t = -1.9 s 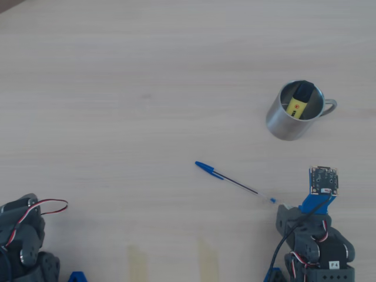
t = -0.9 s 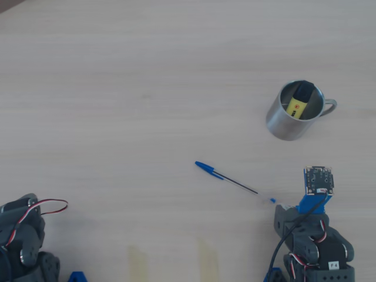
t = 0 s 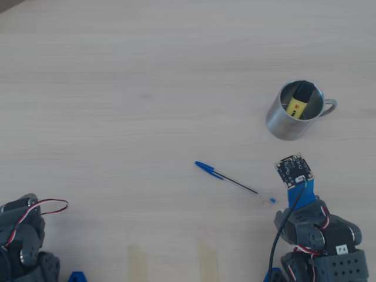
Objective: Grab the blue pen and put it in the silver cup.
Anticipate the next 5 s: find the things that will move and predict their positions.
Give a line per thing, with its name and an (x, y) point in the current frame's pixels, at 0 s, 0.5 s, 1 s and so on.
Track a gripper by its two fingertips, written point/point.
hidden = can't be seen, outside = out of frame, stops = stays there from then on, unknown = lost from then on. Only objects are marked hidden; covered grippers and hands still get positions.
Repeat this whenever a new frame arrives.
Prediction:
gripper: (279, 200)/(295, 207) (280, 193)/(301, 198) (272, 181)/(294, 183) (264, 169)/(286, 167) (246, 160)/(267, 156) (222, 155)/(242, 148) (203, 157)/(223, 148) (193, 163)/(211, 153) (184, 160)/(203, 152) (186, 164)/(205, 158) (199, 177)/(215, 173)

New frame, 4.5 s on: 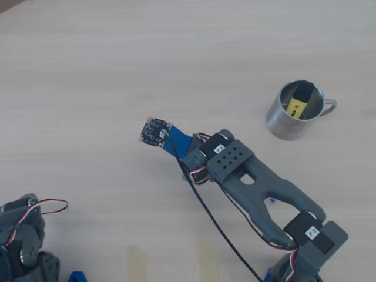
blue ballpoint pen: (235, 182) (235, 182) (235, 182) (235, 182) (232, 188) (230, 201) (234, 209) (230, 199) (219, 185) (209, 172) (201, 144)
gripper: (186, 164)/(205, 158) (199, 177)/(215, 173) (199, 179)/(213, 176) (201, 179)/(211, 178) (202, 182)/(205, 182) (202, 182)/(205, 182) (205, 187)/(208, 186) (201, 177)/(203, 177) (194, 158)/(197, 157) (184, 142)/(186, 141) (178, 114)/(181, 113)

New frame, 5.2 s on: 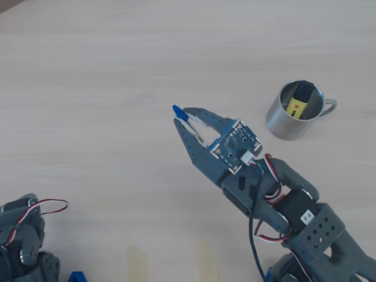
blue ballpoint pen: (197, 133) (218, 107) (241, 88) (270, 78) (297, 79) (313, 82) (318, 83) (313, 89) (303, 95) (294, 99) (287, 92)
gripper: (177, 108)/(180, 107) (214, 80)/(216, 79) (247, 77)/(250, 75) (284, 68)/(286, 67) (309, 74)/(312, 73) (326, 77)/(328, 77) (332, 77)/(334, 77) (325, 80)/(328, 80) (317, 82)/(319, 82) (302, 82)/(304, 82) (293, 69)/(295, 69)

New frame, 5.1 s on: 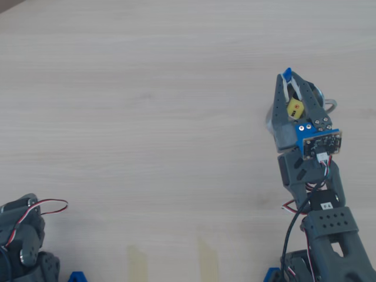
blue ballpoint pen: (286, 90) (285, 81) (280, 78) (279, 79) (282, 73) (291, 56) (321, 51) (321, 55) (305, 61) (299, 63) (305, 67)
gripper: (291, 67)/(293, 68) (290, 54)/(292, 54) (280, 48)/(282, 49) (280, 52)/(282, 53) (284, 52)/(287, 52) (300, 34)/(303, 34) (339, 29)/(341, 30) (334, 31)/(337, 32) (312, 34)/(314, 35) (306, 37)/(309, 38) (319, 30)/(322, 31)

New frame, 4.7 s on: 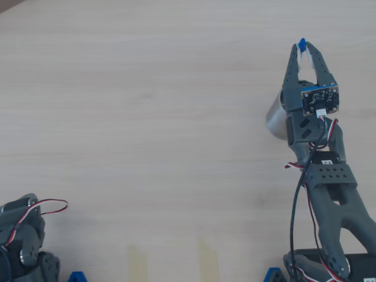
blue ballpoint pen: (298, 63) (310, 69) (318, 75) (313, 82) (307, 90) (304, 96) (302, 102) (300, 106) (301, 104) (301, 102) (301, 101)
gripper: (306, 37)/(309, 38) (321, 32)/(324, 33) (328, 47)/(330, 48) (323, 50)/(325, 51) (314, 56)/(316, 57) (303, 70)/(305, 71) (299, 78)/(301, 79) (299, 78)/(301, 79) (293, 78)/(314, 87) (297, 73)/(318, 82) (308, 60)/(330, 68)

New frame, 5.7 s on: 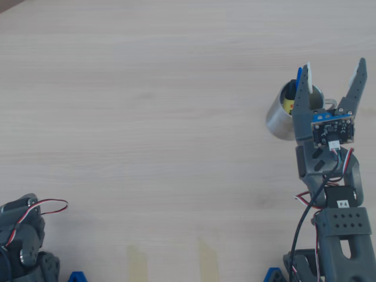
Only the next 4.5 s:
gripper: (316, 58)/(341, 64) (312, 82)/(335, 86) (311, 99)/(331, 103) (306, 111)/(324, 115) (296, 127)/(314, 135) (287, 151)/(305, 162) (283, 185)/(302, 198) (282, 200)/(301, 215) (281, 200)/(289, 206) (283, 200)/(283, 201)

